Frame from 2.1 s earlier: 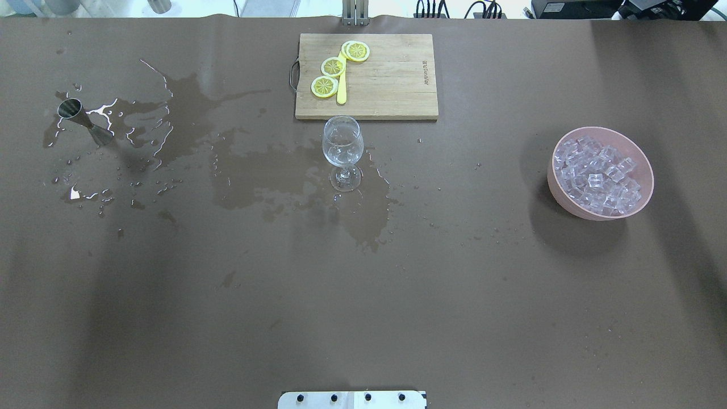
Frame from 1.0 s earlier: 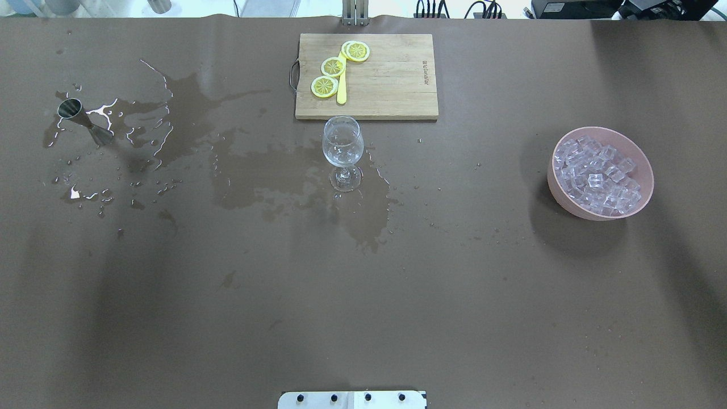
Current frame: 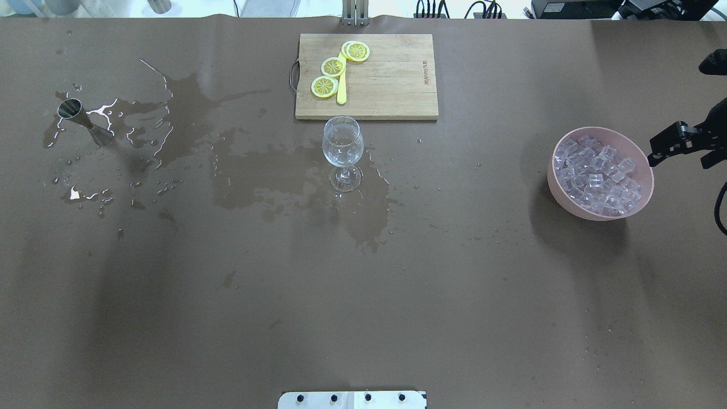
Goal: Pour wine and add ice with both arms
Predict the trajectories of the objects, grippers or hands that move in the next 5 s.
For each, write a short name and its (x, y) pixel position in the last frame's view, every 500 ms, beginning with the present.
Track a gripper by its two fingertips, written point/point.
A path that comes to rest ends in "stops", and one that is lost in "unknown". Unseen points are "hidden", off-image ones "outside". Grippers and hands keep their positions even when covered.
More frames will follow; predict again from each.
robot's left gripper: outside outside outside outside outside/(8, 108) (14, 111)/(53, 110) (35, 113)/(75, 112) (49, 113)/(86, 111) (60, 114)/(96, 111) (64, 117)/(100, 115) (69, 121)/(106, 119)
robot's right gripper: (653, 163)/(702, 164) (629, 157)/(677, 159) (626, 157)/(674, 157) (620, 159)/(668, 159) (604, 167)/(649, 167) (598, 171)/(643, 171) (594, 178)/(634, 178) (579, 165)/(617, 166) (579, 166)/(615, 166) (584, 173)/(619, 174) (584, 181)/(616, 183)

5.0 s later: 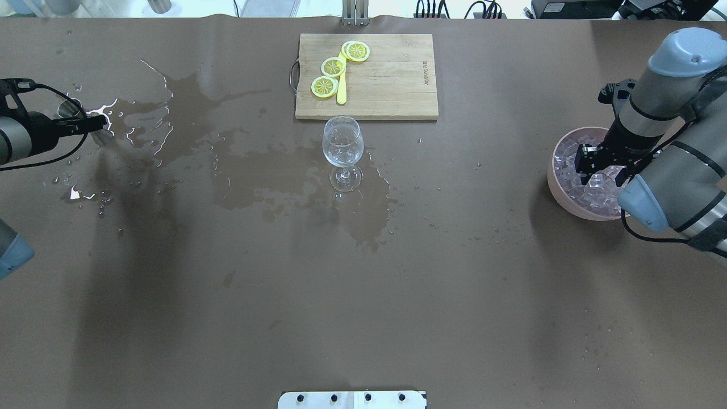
clear ice cube: (604, 180) (605, 180) (605, 180) (605, 180) (606, 179) (607, 178) (607, 177) (608, 172) (612, 158) (623, 141) (630, 126)
robot's left gripper: (69, 121)/(105, 119) (71, 121)/(107, 119) (72, 121)/(109, 120) (73, 122)/(108, 121) (71, 123)/(105, 122) (74, 122)/(106, 121) (81, 123)/(109, 122) (84, 122)/(107, 123) stops
robot's right gripper: (584, 181)/(616, 183) (586, 187)/(615, 188) (588, 187)/(606, 188) (587, 187)/(608, 187) (590, 185)/(611, 185) (594, 185)/(610, 185) (595, 184)/(609, 185) (594, 180)/(608, 180) (600, 163)/(614, 164) (611, 144)/(626, 146) (620, 129)/(635, 131)

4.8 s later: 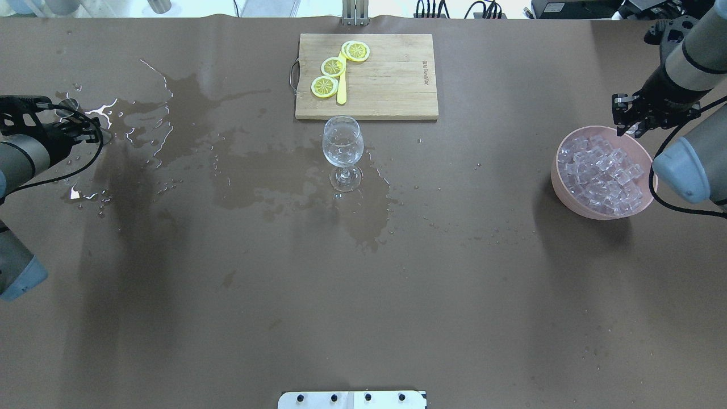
steel jigger: (84, 122) (86, 118) (87, 116) (106, 100) (137, 73) (160, 62) (182, 55) (207, 52) (240, 64) (273, 76) (296, 86)
clear ice cube: (630, 128) (629, 122) (631, 118) (633, 114) (639, 107) (637, 108) (634, 109) (632, 110) hidden hidden hidden
robot's left gripper: (86, 120)/(101, 121) (90, 119)/(99, 120) (92, 118)/(102, 118) (111, 102)/(120, 103) (146, 74)/(154, 75) (165, 60)/(174, 60) (183, 61)/(192, 62) (215, 52)/(225, 56) (251, 59)/(261, 65) (288, 76)/(298, 84) (296, 81)/(305, 90)
robot's right gripper: (619, 133)/(634, 135) (618, 124)/(632, 126) (619, 122)/(634, 124) (620, 117)/(635, 118) (626, 109)/(641, 111) (629, 108)/(644, 108) (618, 114)/(632, 111) stops

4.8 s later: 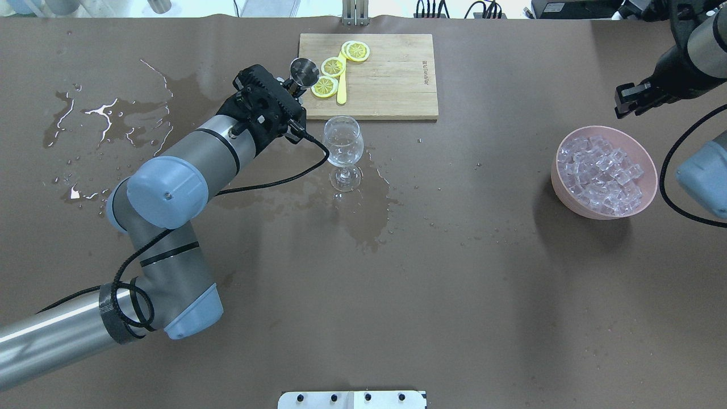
steel jigger: (295, 84) (298, 90) (301, 98) (304, 108) (304, 107) (310, 112) (312, 114) (308, 105) (304, 94) (304, 90) (303, 87)
clear ice cube: hidden hidden hidden hidden hidden hidden hidden hidden (624, 115) (603, 102) (576, 89)
robot's left gripper: (295, 79)/(303, 88) (296, 84)/(303, 94) (301, 94)/(307, 104) (304, 98)/(309, 108) (301, 94)/(305, 104) (308, 98)/(311, 109) (310, 100)/(312, 110) (306, 92)/(308, 103) (300, 80)/(302, 90) (300, 77)/(301, 88) (301, 73)/(301, 83)
robot's right gripper: (618, 114)/(633, 111) (622, 116)/(637, 113) (621, 118)/(637, 116) (619, 122)/(634, 120) (620, 121)/(635, 119) (624, 122)/(640, 120) (620, 124)/(636, 123) (617, 125)/(633, 123) (610, 118)/(626, 117) (595, 107)/(610, 107) (572, 99)/(589, 99)

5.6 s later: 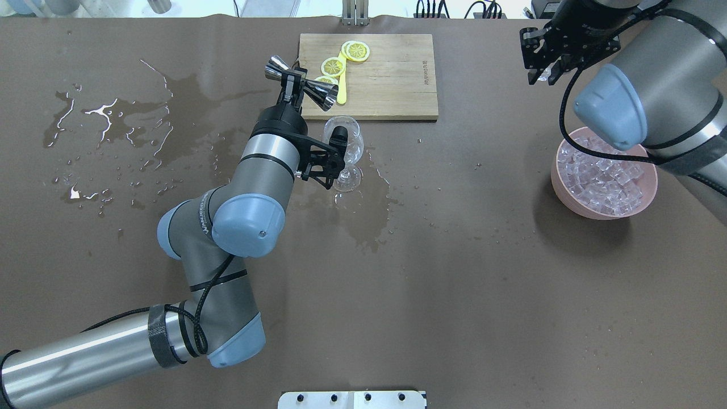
steel jigger: (302, 83) (304, 74) (307, 64) (255, 46) (197, 37) (135, 40) (89, 67) (68, 80) (49, 91) (51, 97) (65, 106)
clear ice cube: (545, 75) (521, 69) (497, 63) (456, 68) (434, 70) hidden hidden hidden hidden hidden hidden
robot's left gripper: (302, 69)/(301, 79) (307, 75)/(305, 85) (304, 50)/(306, 62) (257, 37)/(263, 48) (193, 27)/(202, 38) (135, 40)/(145, 49) (88, 70)/(99, 75) (65, 87)/(75, 90) (58, 92)/(68, 94) (59, 98)/(69, 100) (70, 107)/(80, 109)
robot's right gripper: (532, 81)/(548, 82) (506, 78)/(522, 78) (485, 70)/(501, 71) (445, 72)/(461, 72) (405, 85)/(421, 85) (368, 98)/(384, 98) (349, 119)/(364, 118) (343, 126)/(358, 125) (336, 124)/(351, 123) (335, 125)/(352, 124) (322, 120)/(363, 118)

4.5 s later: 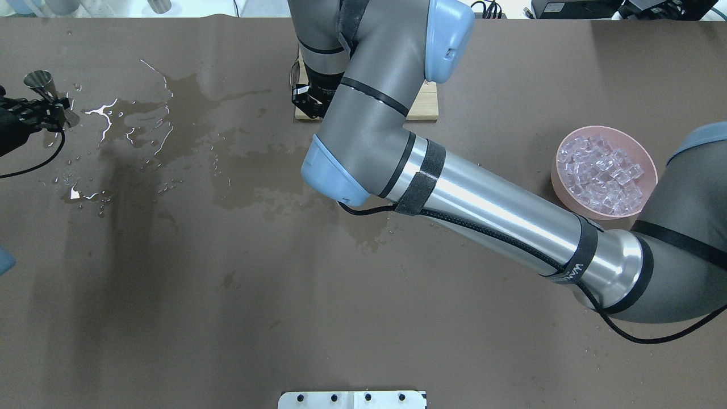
steel jigger: (51, 98) (66, 107) (78, 115) (80, 115) (83, 115) stops
robot's left gripper: (59, 98)/(69, 101) (72, 108)/(81, 110) (85, 116)/(93, 118) (88, 116)/(97, 118) (88, 116)/(97, 118) (88, 115)/(99, 117) (90, 111)/(105, 115) (76, 111)/(109, 118) (49, 124)/(85, 131) outside/(28, 112) outside
robot's right gripper: (335, 125)/(352, 124) (322, 119)/(364, 117) (357, 77)/(406, 77) (493, 56)/(544, 53) (608, 55)/(659, 49) (686, 52)/outside (721, 66)/outside outside outside outside outside

